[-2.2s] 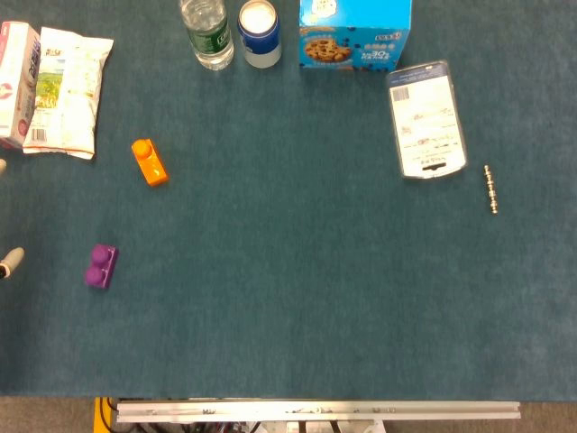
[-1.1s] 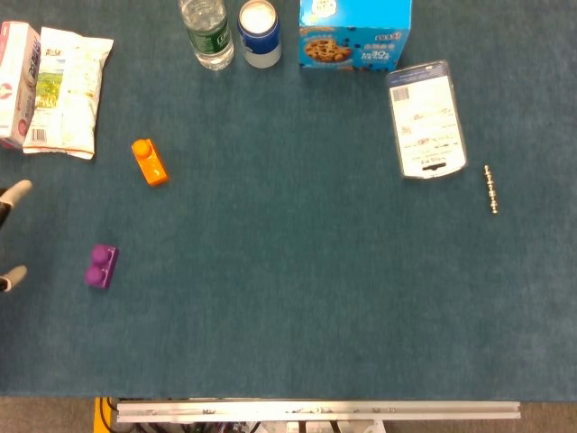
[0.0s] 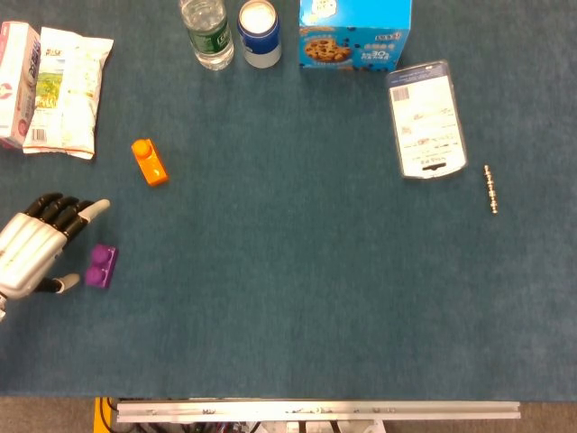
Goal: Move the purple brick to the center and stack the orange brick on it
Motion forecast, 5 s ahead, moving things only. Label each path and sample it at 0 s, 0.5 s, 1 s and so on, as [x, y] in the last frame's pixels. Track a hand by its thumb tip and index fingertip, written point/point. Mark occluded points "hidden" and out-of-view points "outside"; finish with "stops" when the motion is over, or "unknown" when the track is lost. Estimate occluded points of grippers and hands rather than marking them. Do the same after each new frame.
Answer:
purple brick: [101, 266] [116, 259] [133, 251] [141, 247] [142, 247] [142, 248] [148, 252] [182, 238] [217, 220] [239, 204] [246, 193]
white five-fingered robot hand: [78, 277]/[107, 203] [102, 270]/[132, 197] [125, 264]/[151, 202] [132, 258]/[146, 224] [130, 257]/[142, 230] [134, 257]/[142, 233] [141, 261]/[148, 237] [174, 247]/[183, 223] [208, 227]/[219, 206] [229, 210]/[241, 191] [235, 199]/[255, 173]

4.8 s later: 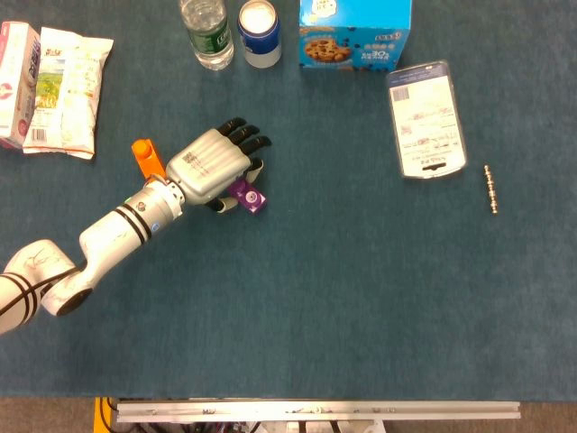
orange brick: [150, 162] [150, 162] [150, 162] [150, 162] [150, 162] [139, 169] [140, 169] [142, 169] [156, 173] [193, 184] [221, 188]
white five-fingered robot hand: [236, 201]/[249, 181] [234, 197]/[265, 161] [189, 180]/[216, 143] [160, 184]/[188, 146] [141, 179]/[165, 141] [118, 188]/[137, 153] [129, 183]/[143, 153] [134, 179]/[142, 155] [149, 183]/[156, 161] [185, 191]/[194, 170] [212, 194]/[224, 174]

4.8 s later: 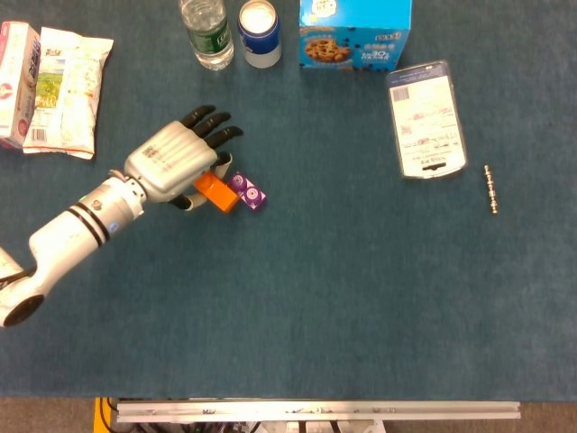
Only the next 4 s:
orange brick: [215, 191] [230, 184] [236, 186] [241, 187] stops
white five-fingered robot hand: [206, 197]/[218, 177] [220, 189]/[232, 170] [225, 190]/[237, 171] [230, 192]/[242, 173] [231, 195]/[243, 176] [233, 198]/[243, 178] [224, 191]/[265, 133] [131, 188]/[143, 125] [57, 186]/[45, 119]

